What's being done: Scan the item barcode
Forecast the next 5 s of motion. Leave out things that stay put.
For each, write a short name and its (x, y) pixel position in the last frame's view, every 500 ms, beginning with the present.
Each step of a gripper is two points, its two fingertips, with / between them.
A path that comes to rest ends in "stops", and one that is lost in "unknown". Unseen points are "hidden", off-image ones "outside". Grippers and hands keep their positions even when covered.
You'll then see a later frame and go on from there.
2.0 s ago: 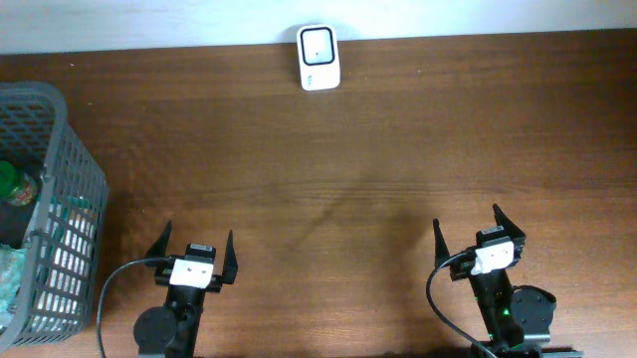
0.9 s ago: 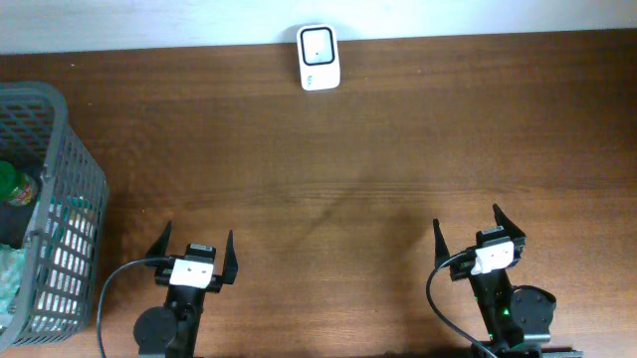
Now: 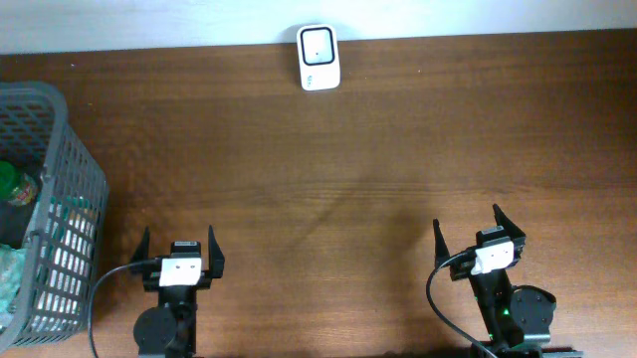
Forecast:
green-lidded jar: (15, 184) (15, 184) hidden hidden hidden (15, 186) (15, 187) (17, 188) (19, 164) (22, 124) (24, 83)
robot's left gripper: (151, 228)/(208, 228) (148, 221)/(208, 222) (119, 149)/(190, 159) (137, 98)/(199, 106) outside/(5, 99) outside/(2, 148) outside/(23, 154) outside/(18, 161) outside/(30, 174) outside outside/(6, 93)

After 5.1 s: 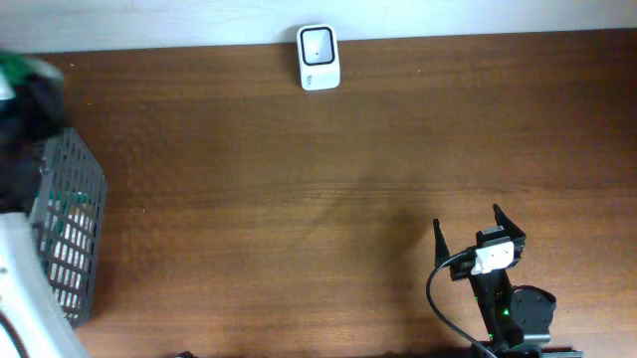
green-lidded jar: (25, 75) (167, 121) (310, 167) stops
robot's left gripper: (18, 100)/(61, 87) (228, 142)/(261, 145) (292, 175)/(317, 184) (281, 180)/(321, 194) (176, 131)/(234, 130) outside/(24, 167) outside/(37, 205) (5, 238)/(52, 211) (35, 247)/(72, 231) (61, 252)/(88, 242) (65, 239)/(67, 238)

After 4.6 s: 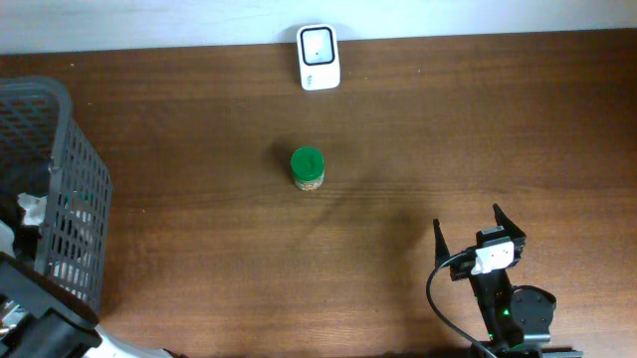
white tube with gold cap: hidden hidden (24, 121) (112, 136) (229, 173) (254, 183) (255, 186) stops
robot's left gripper: (71, 251)/(83, 246) (42, 219)/(44, 218) (15, 110)/(18, 109) (147, 115)/(150, 115) (243, 163)/(246, 162) (242, 183)/(283, 175) (185, 118)/(240, 118) outside/(40, 122) outside outside/(25, 228) outside/(32, 261)

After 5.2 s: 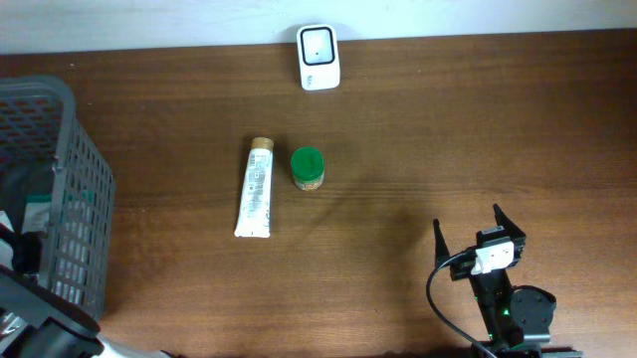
robot's left gripper: (0, 280)/(32, 263) outside outside (173, 131)/(173, 131) (300, 132)/(300, 132) (354, 163)/(354, 163) (331, 157)/(375, 162) (109, 92)/(175, 79) outside/(5, 146) outside/(29, 190) outside/(32, 237)

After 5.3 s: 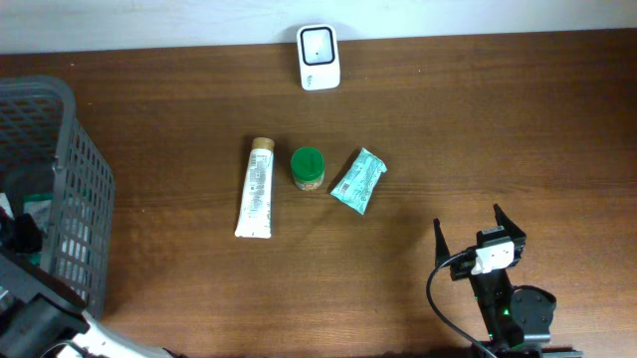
robot's left gripper: (5, 261)/(30, 248) (9, 258)/(9, 258) outside (206, 125)/(206, 125) (323, 133)/(323, 133) (376, 160)/(376, 160) (395, 183)/(395, 184) (368, 166)/(392, 178) (149, 76)/(192, 73) outside/(15, 154) outside/(28, 198)

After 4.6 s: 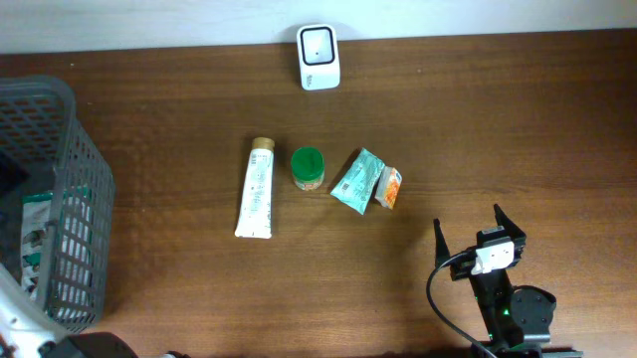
large green and white pouch: (54, 256) (54, 256) (52, 254) (51, 253) (49, 251) (29, 236) (17, 140) (163, 135) (220, 176) (215, 189) (214, 189)
robot's left gripper: outside/(18, 168) outside/(28, 209) (8, 256)/(50, 237) (18, 261)/(60, 244) (40, 248)/(40, 248) (8, 215)/(8, 215) outside (186, 118)/(186, 118) (205, 163)/(215, 161) (166, 129)/(218, 124) (44, 121)/(111, 112)

